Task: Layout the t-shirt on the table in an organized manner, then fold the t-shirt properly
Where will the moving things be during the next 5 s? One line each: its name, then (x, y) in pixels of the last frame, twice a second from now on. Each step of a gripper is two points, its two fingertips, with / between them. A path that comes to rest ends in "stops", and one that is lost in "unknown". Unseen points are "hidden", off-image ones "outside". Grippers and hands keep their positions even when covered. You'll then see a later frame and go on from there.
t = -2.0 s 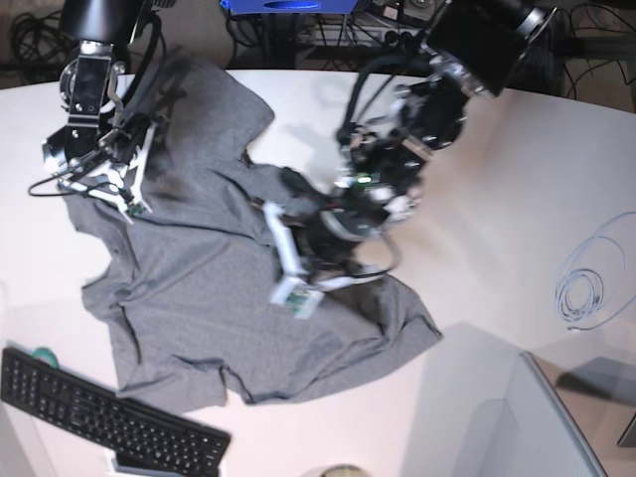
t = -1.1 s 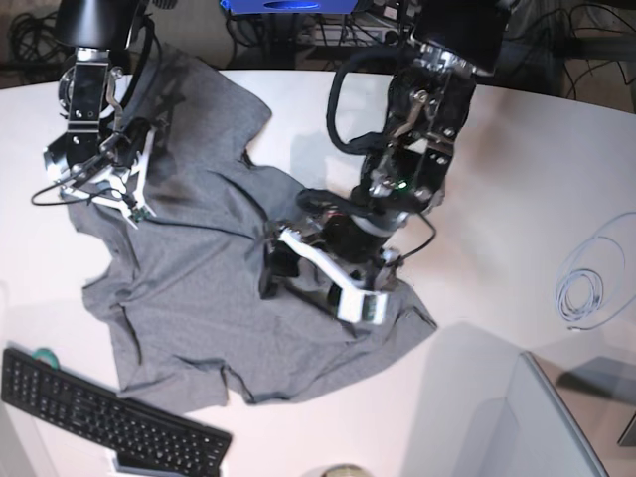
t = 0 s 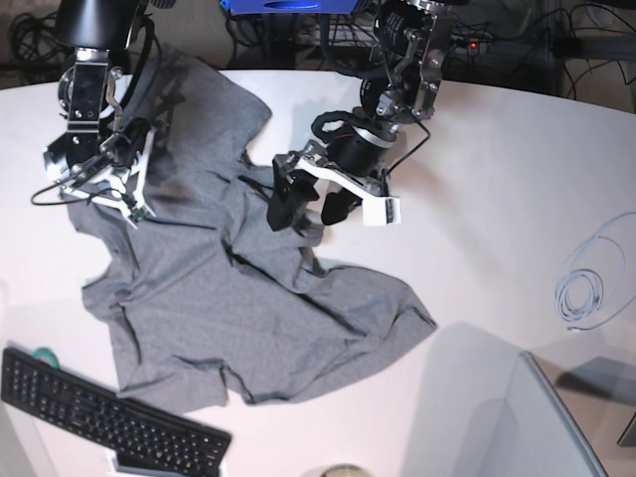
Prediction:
gray t-shirt: (227, 259) (227, 259) (227, 259) (227, 259) (227, 254) (228, 252) (231, 250) (244, 241) (266, 244) (242, 343) (229, 397)
robot's left gripper: (323, 222)/(277, 225) (312, 236)/(278, 254) (304, 253)/(281, 266) (283, 256)/(282, 256) (326, 231)/(325, 231) (346, 224)/(345, 224) (345, 214)/(344, 214) (441, 204)/(440, 204) (550, 163)/(549, 164) (459, 331)/(458, 331) outside
robot's right gripper: (136, 159)/(134, 161) (136, 159)/(134, 161) (136, 160)/(134, 161) (135, 161)/(133, 162) (105, 143)/(66, 143) (97, 158)/(67, 150) (99, 150)/(78, 143) (85, 143)/(84, 142) (74, 142)/(73, 142) (59, 312)/(58, 312) outside

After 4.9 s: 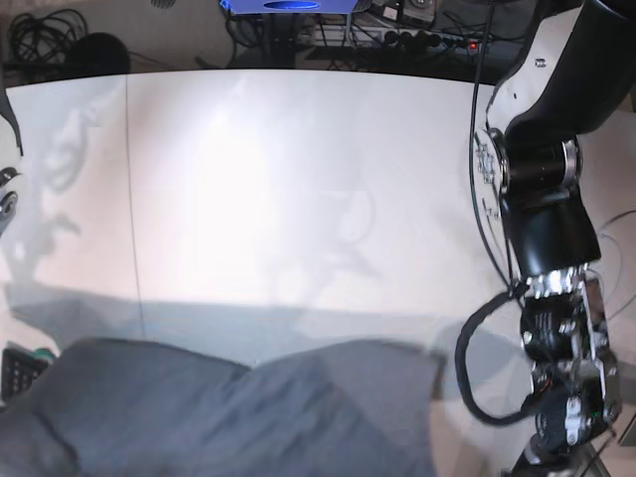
gray t-shirt: (224, 422) (248, 296) (251, 263) (246, 257) (232, 251) (215, 223) (217, 273) (210, 309) (207, 330) stops
robot's left gripper: outside (479, 254)/(478, 254) (475, 186)/(474, 187) (475, 177)/(474, 178) (476, 168)/(475, 168) (486, 171)/(485, 171) (484, 335)/(483, 336) outside (451, 470)/outside (455, 268)/(400, 293) (456, 262)/(408, 293)
robot's right gripper: outside (30, 224)/(29, 224) (60, 166)/(59, 166) (54, 151)/(53, 151) outside outside outside (27, 428)/(26, 428) (45, 405)/outside outside (40, 270)/(19, 233)

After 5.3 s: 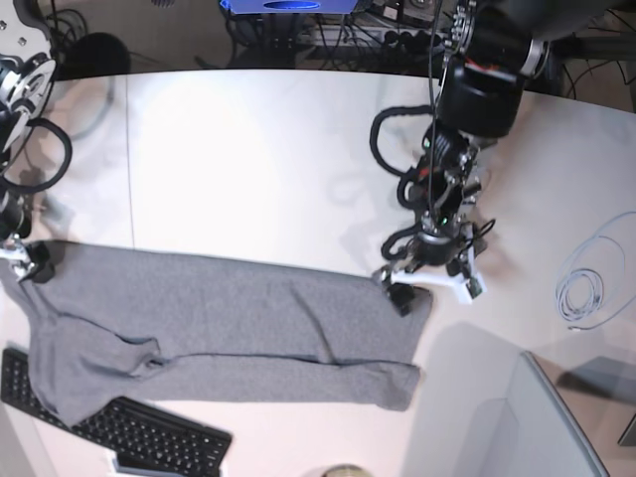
gray t-shirt: (209, 330) (208, 329) (211, 311) (221, 308) (227, 387) (225, 380) (240, 294) stops
robot's left gripper: (448, 276)/(401, 306) (430, 290)/(388, 316) (409, 275)/(408, 275) (508, 323)/(507, 323) (498, 444)/(497, 445) (479, 401)/(479, 401) (435, 342)/(434, 343) (462, 315)/(429, 334) (498, 251)/(448, 275) (512, 210)/(465, 227) (486, 213)/(441, 233)
robot's right gripper: (41, 281)/(23, 242) (37, 278)/(34, 271) (11, 251)/(11, 250) outside outside outside (50, 329)/(49, 329) (52, 335)/(18, 323) (52, 224)/(19, 210) (90, 199)/(60, 184) (82, 192)/(80, 192)

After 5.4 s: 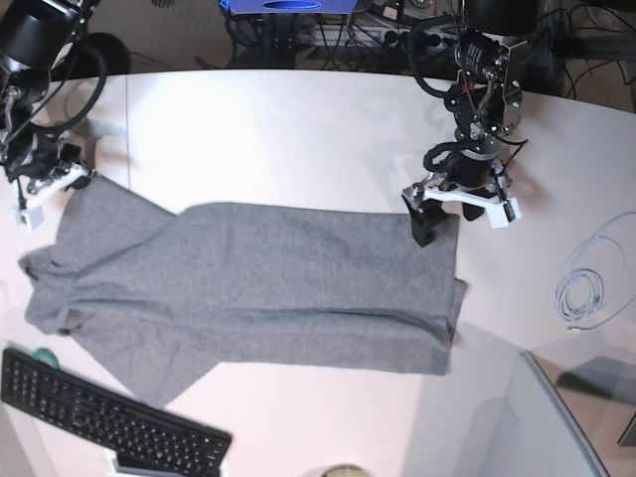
gray t-shirt: (240, 290) (241, 283) (241, 270) (252, 221) (252, 215) (252, 213) (252, 212) (252, 212) (250, 210) (249, 215) (254, 251)
robot's left gripper: (467, 216)/(424, 238) (444, 231)/(442, 231) (458, 202)/(457, 202) (491, 146)/(489, 146) (487, 125)/(485, 126) (497, 115)/(491, 118) (493, 118)/(493, 119) (493, 119)/(493, 119) (495, 124)/(495, 125) (509, 169)/(508, 169) (461, 363)/(461, 363)
robot's right gripper: (83, 188)/(82, 187) (63, 201)/(62, 201) (47, 167)/(45, 167) (29, 96)/(28, 96) (59, 69)/(34, 64) (32, 153)/(7, 147) (53, 136)/(32, 127) (79, 125)/(60, 120) (62, 98)/(61, 98) (38, 144)/(37, 144) (24, 332)/(23, 332)

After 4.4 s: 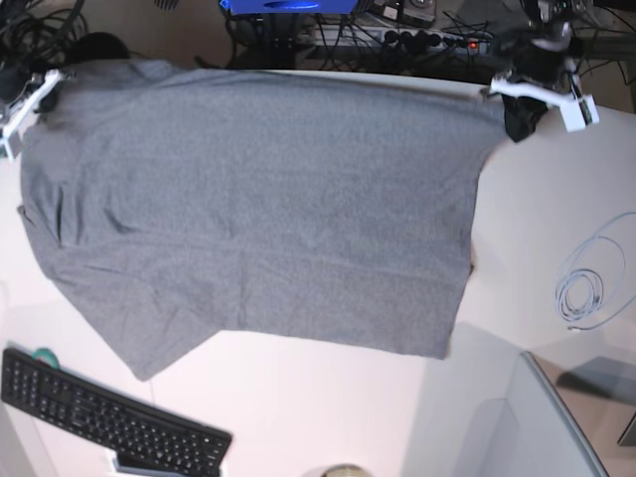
gray t-shirt: (248, 207) (253, 250) (256, 253) (256, 253) (255, 253) (255, 253) (257, 250) (258, 243) stops
robot's left gripper: (515, 141)/(515, 141) (472, 336)/(471, 336) (439, 234)/(439, 234) (425, 168)/(372, 153) (387, 179)/(353, 158) (371, 169)/(371, 169) (366, 162)/(366, 162) (299, 71)/(298, 71) (303, 70)/(301, 69) (357, 53)/(345, 39) (432, 114)/(395, 97)
robot's right gripper: (47, 116)/(46, 116) (19, 309)/(19, 309) (34, 270)/(34, 270) (49, 240)/(48, 240) (50, 223)/(49, 223) (41, 222)/(40, 222) (41, 222)/(40, 222) (51, 220)/(50, 220) (59, 210)/(58, 210) (60, 200)/(59, 200) (60, 192)/(59, 192)

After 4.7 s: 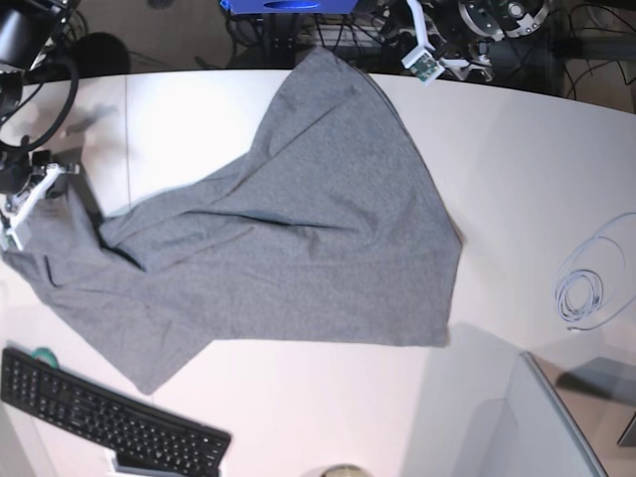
gray t-shirt: (256, 240) (256, 239) (255, 238) (255, 238) (255, 239) (263, 227) (253, 267) (241, 311) (232, 357) (231, 354) (236, 277)
robot's left gripper: (408, 60)/(381, 33) (410, 103)/(375, 82) (407, 94)/(373, 82) (363, 96)/(333, 83) (340, 109)/(331, 106) (427, 114)/(427, 114) (471, 181)/(470, 180) (409, 252)/(408, 252) outside (457, 304)/(456, 303) (401, 215)/(400, 214)
robot's right gripper: (60, 196)/(59, 196) (61, 188)/(60, 188) (61, 187)/(60, 187) (61, 187)/(60, 187) (61, 188)/(60, 188) (79, 157)/(78, 157) (47, 162)/(46, 162) (57, 257)/(56, 257) outside (7, 266)/(6, 266) (57, 214)/(56, 214)

